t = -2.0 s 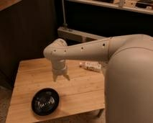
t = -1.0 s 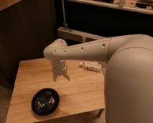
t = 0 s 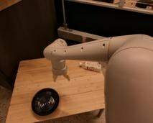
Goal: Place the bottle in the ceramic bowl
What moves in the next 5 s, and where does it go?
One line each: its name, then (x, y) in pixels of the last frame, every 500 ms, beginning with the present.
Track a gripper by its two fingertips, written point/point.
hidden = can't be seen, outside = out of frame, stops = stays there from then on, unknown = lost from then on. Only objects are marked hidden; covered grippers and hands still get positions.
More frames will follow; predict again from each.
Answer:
robot's right gripper: (54, 80)/(69, 79) (54, 80)/(69, 79) (53, 81)/(67, 75) (56, 81)/(64, 70) (57, 81)/(63, 69) (64, 75)/(69, 64) (72, 65)/(76, 55) (78, 61)/(79, 51) (79, 61)/(80, 51) (85, 66)/(86, 56) (88, 67)/(90, 57)

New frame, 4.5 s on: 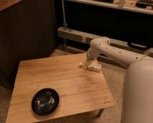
clear plastic bottle with white label: (91, 67) (91, 67) (91, 67) (91, 67) (90, 67) (89, 68) (88, 69) (86, 70) (84, 71) (74, 68) (61, 67)
robot's right gripper: (85, 66)/(86, 56) (88, 67)/(90, 57) (90, 68)/(92, 58) (90, 70)/(92, 61) (89, 72)/(91, 63) (89, 72)/(90, 63) (88, 73)/(89, 64) (85, 73)/(86, 69) (84, 71)/(84, 70) (74, 67)/(74, 66) (59, 68)/(59, 67)

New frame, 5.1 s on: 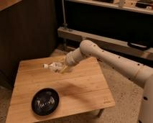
clear plastic bottle with white label: (59, 67) (59, 67) (54, 69) (45, 80) (36, 90) (35, 95) (36, 97) (36, 94) (37, 93) (37, 94) (37, 97)
robot's right gripper: (59, 68)/(58, 67) (59, 68)/(58, 67) (54, 69)/(54, 68) (44, 78)/(44, 76) (35, 91)/(35, 90) (36, 96)/(35, 95) (37, 98)/(36, 97) (38, 94)/(37, 93) (37, 94)/(37, 93) (38, 95)/(37, 94) (38, 98)/(37, 97)

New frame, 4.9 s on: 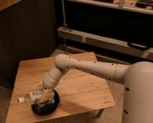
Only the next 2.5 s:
clear plastic bottle with white label: (37, 97) (39, 100) (39, 100) (39, 101) (41, 102) (44, 102)
robot's right gripper: (37, 97)/(37, 96) (39, 100)/(39, 99) (41, 106)/(36, 98) (43, 107)/(34, 94) stops

